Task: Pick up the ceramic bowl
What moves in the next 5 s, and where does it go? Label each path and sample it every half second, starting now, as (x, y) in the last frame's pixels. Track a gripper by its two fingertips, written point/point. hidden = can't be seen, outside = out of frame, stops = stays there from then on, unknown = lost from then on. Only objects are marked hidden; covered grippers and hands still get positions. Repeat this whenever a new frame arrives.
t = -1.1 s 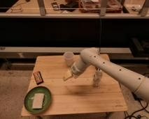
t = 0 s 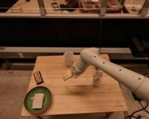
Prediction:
robot's right gripper: (74, 77)/(64, 79) (74, 76)/(64, 79) (74, 76)/(64, 79) (74, 76)/(64, 79) (72, 75)/(61, 78) (63, 75)/(51, 78) (58, 78)/(47, 80) (56, 83)/(46, 85) (55, 84)/(45, 86) (53, 85)/(44, 88) (52, 86)/(42, 90)

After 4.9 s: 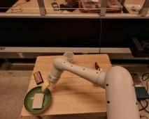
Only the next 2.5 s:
green ceramic bowl: (38, 100) (38, 100) (38, 100) (37, 99) (32, 95) (31, 90)
white rectangular sponge: (38, 101) (38, 101) (39, 100) (38, 100) (33, 96) (31, 92)
robot's right gripper: (52, 86)/(42, 90) (53, 87)/(43, 91) (51, 89)/(46, 91) (50, 89)/(45, 91) (44, 86)/(43, 86) (43, 84)/(43, 84)

